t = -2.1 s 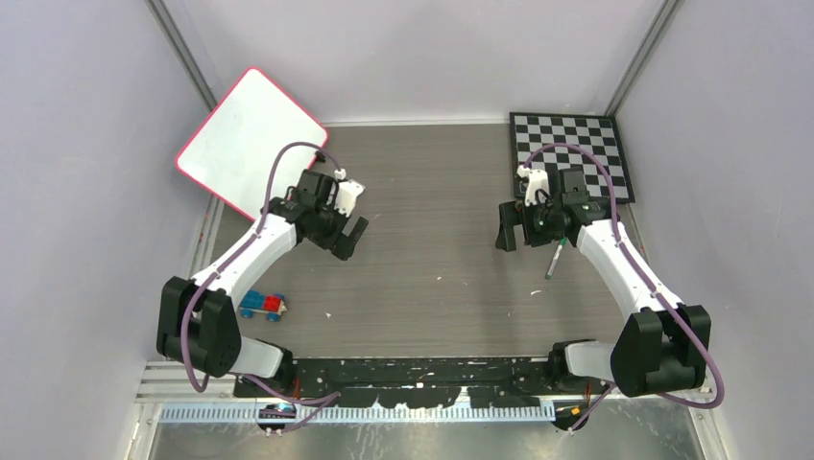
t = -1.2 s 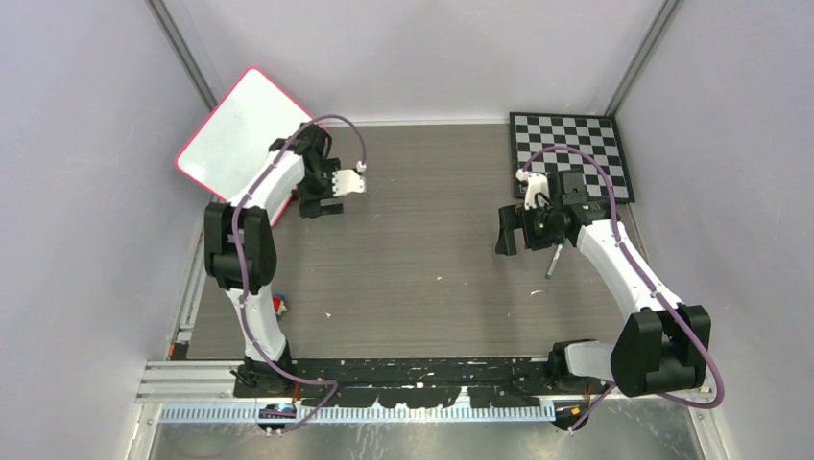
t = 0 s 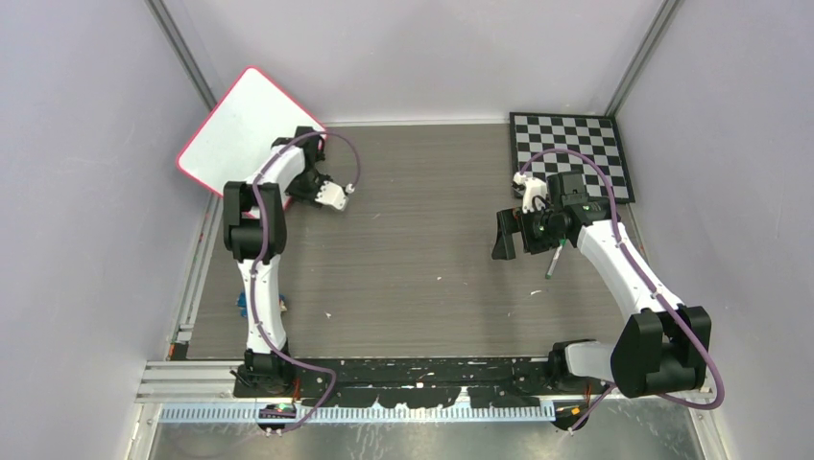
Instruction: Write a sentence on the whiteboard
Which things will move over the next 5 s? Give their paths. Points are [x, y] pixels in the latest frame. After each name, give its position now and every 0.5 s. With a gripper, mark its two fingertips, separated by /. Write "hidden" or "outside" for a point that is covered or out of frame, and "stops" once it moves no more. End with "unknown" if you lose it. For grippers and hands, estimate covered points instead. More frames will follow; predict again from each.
red-framed whiteboard: [252, 146] [268, 147] [339, 159] [399, 181] [430, 193] stops
white marker pen: [556, 258] [556, 258] [556, 258] [556, 258] [556, 258] [556, 258] [556, 258] [555, 258] [553, 256] [551, 239] [537, 226]
green marker cap: [562, 241] [562, 241] [562, 241] [562, 241] [562, 241] [562, 241] [562, 241] [561, 241] [558, 240] [555, 222] [538, 206]
robot's left gripper: [302, 190]/[297, 199] [311, 202]/[309, 205] [366, 217]/[363, 220] [418, 247]/[414, 249] [441, 261]/[437, 263] [458, 258]/[431, 282] [447, 221]/[444, 261] [430, 182]/[452, 215] [431, 185]/[456, 214] [447, 180]/[473, 196] [458, 191]/[478, 202]
robot's right gripper: [494, 256]/[523, 248] [503, 243]/[530, 243] [529, 228]/[554, 235] [551, 225]/[577, 235] [558, 230]/[584, 240] [566, 237]/[595, 247] [557, 249]/[578, 254] [552, 254]/[569, 259] [557, 260]/[558, 261] [552, 238]/[553, 238] [536, 231]/[537, 232]

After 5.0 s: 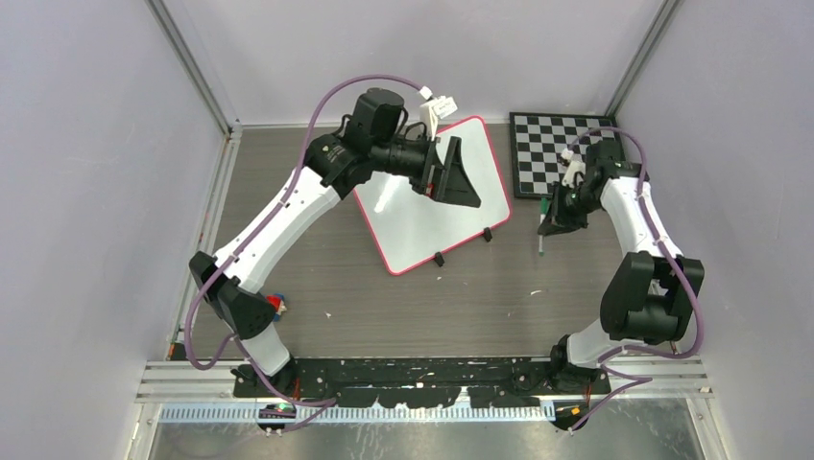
white marker pen: [542, 227] [486, 215] [457, 252] [448, 277] [449, 283] [444, 254] [439, 207] [444, 207] [447, 208] [447, 212] [446, 218]
green marker cap: [544, 207] [478, 192] [442, 231] hidden hidden hidden [414, 215] [418, 214] [421, 216] [422, 219] [419, 223]
robot's left gripper: [459, 191]/[480, 200] [405, 181]/[420, 205] [401, 214]/[393, 256] [423, 233]/[409, 270] [428, 261]/[425, 267] [409, 248]/[409, 252] [412, 226]/[413, 230] [418, 223]/[419, 227] [422, 227]/[422, 230] [421, 230]/[421, 234] [419, 236]/[419, 240]
robot's right gripper: [541, 233]/[542, 233] [490, 221]/[490, 221] [457, 264]/[457, 264] [451, 285]/[451, 285] [453, 290]/[453, 290] [460, 237]/[477, 222] [449, 205]/[465, 199] [443, 202]/[451, 201] [439, 211]/[445, 209] [436, 217]/[441, 214] [435, 222]/[442, 219]

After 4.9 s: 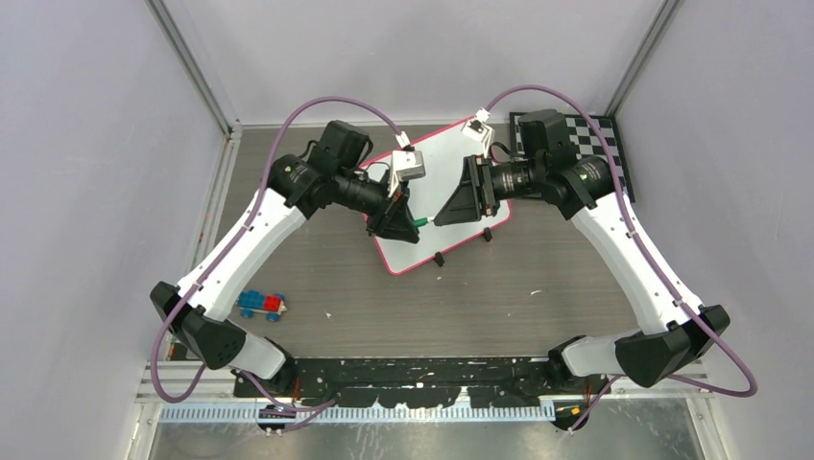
white marker pen: [446, 217] [445, 219] [446, 218] [452, 213] [469, 201] [477, 196] [478, 200] [479, 204] [480, 208] stops
green marker cap: [420, 222] [419, 226] [419, 225] [413, 225] [394, 227] [374, 231] [349, 236] [324, 240] [305, 247] [301, 262] hidden
robot's left gripper: [419, 235]/[420, 238] [419, 237]/[419, 241] [418, 242]/[418, 245] [416, 233]/[416, 237] [385, 241]/[385, 245] [374, 241]/[374, 245] [352, 235]/[354, 238] [323, 249]/[326, 251] [301, 261]/[304, 263] [294, 275]/[297, 277] [296, 283]/[300, 286]
robot's right gripper: [435, 221]/[441, 218] [436, 223]/[441, 220] [436, 224]/[438, 223] [447, 213]/[448, 212] [474, 196]/[475, 196] [481, 193]/[482, 193] [482, 196]/[483, 196] [481, 204]/[482, 204] [481, 208]/[482, 208] stops

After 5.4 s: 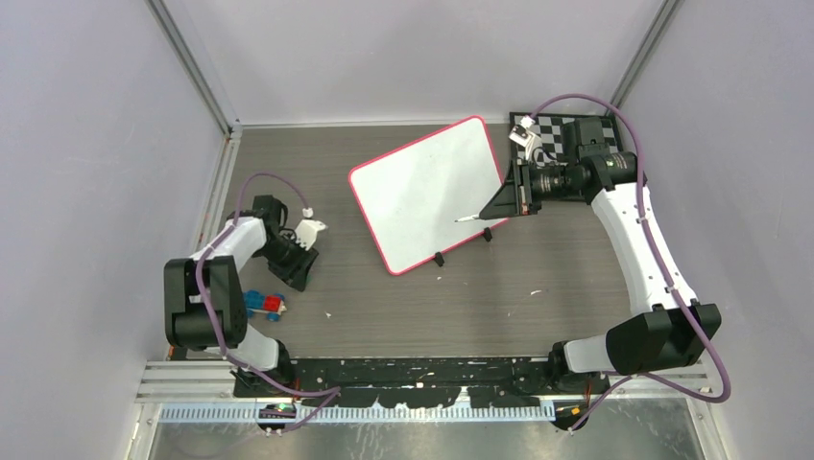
red-framed whiteboard: [434, 194] [434, 194] [434, 194] [434, 194] [434, 194] [436, 195] [446, 201] [453, 208] [460, 215] [466, 220] [466, 220]
white marker pen: [482, 216] [477, 219] [467, 215] [456, 198] [451, 188] [456, 191] [472, 200] [471, 205] [471, 211] [463, 216] [437, 218]
robot's left gripper: [295, 280]/[304, 288] [292, 253]/[315, 272] [306, 208]/[332, 219] [318, 177]/[342, 182] [347, 177]/[362, 178] [380, 170]/[385, 171] [400, 175]/[401, 175] [417, 196]/[417, 197] [411, 200]/[420, 203] [365, 195]/[377, 199] [368, 205]/[378, 208]
robot's right gripper: [482, 215]/[484, 215] [478, 218]/[480, 217] [465, 216]/[467, 216] [453, 197]/[455, 196] [447, 186]/[449, 185] [453, 191]/[455, 190] [470, 199]/[472, 198] [474, 213]/[476, 212] [476, 218]/[478, 217] [463, 216]/[465, 214] [435, 219]/[437, 218]

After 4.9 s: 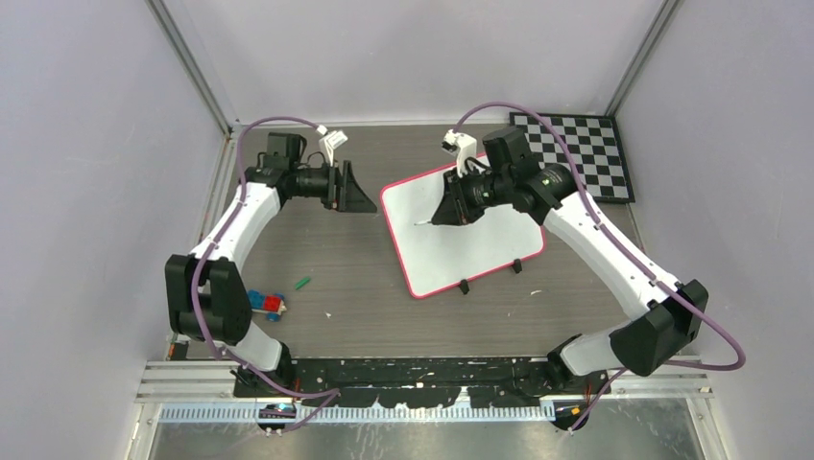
white marker pen: [439, 220] [431, 214] [421, 199] [419, 199] [416, 201] [417, 200] [424, 194] [426, 194] [424, 204] [427, 219] [428, 222]
robot's left gripper: [367, 205]/[377, 208] [377, 206]/[385, 209] [385, 199]/[390, 200] stops
robot's right gripper: [435, 219]/[438, 218] [425, 215]/[428, 213] [415, 201]/[418, 199] [412, 200]/[415, 199] [409, 201]/[412, 199] [410, 200]/[413, 198] [420, 192]/[422, 191] [418, 193]/[421, 192] [418, 201]/[421, 199] [424, 219]/[426, 217] [416, 221]/[419, 219]

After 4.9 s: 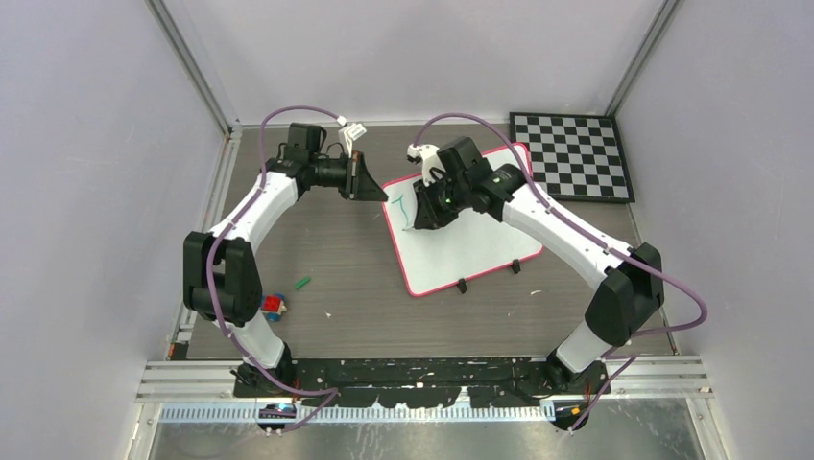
white marker pen: [425, 226] [435, 212] [437, 211] [435, 212] [438, 215] [443, 217] [439, 213] [438, 211] [443, 207] stops
robot's right gripper: [418, 224]/[421, 223] [427, 211]/[430, 209] [430, 210]/[433, 209] [428, 212]/[430, 211] [430, 220]/[433, 218] [437, 216]/[440, 214] [433, 210]/[435, 209] [427, 213]/[430, 211] [436, 207]/[438, 205] stops

